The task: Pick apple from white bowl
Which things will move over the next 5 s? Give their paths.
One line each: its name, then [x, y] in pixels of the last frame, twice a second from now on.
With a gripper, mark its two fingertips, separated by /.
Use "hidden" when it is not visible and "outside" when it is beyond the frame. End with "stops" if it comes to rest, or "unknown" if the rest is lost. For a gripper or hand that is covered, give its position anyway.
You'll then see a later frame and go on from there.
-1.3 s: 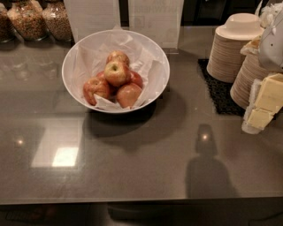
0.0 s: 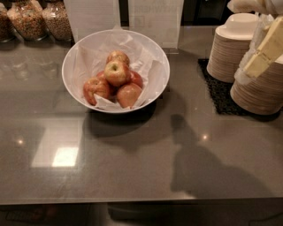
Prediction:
robot gripper: [241, 81]/[242, 66] [237, 73]/[239, 58] [233, 66]/[236, 51] [177, 69]/[182, 51] [122, 74]/[128, 54] [110, 69]/[115, 50] [107, 70]/[111, 50] [112, 77]/[116, 56] [111, 83]/[115, 62] [103, 86]/[108, 63] [101, 87]/[107, 64]

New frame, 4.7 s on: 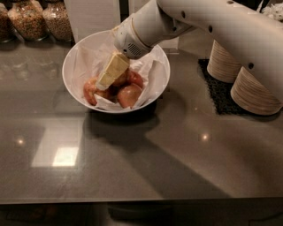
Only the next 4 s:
yellow-red apple: [117, 73] [117, 73] [117, 73] [117, 73] [116, 72] [111, 71] [102, 64] [86, 48] [88, 47]
robot gripper: [100, 87]/[106, 64] [102, 90]/[107, 66] [103, 99]/[109, 70] [102, 97]/[109, 70] [99, 93]/[107, 68] [97, 89]/[102, 62] [89, 79]/[91, 52] [75, 68]/[72, 36] [75, 68]/[73, 35]

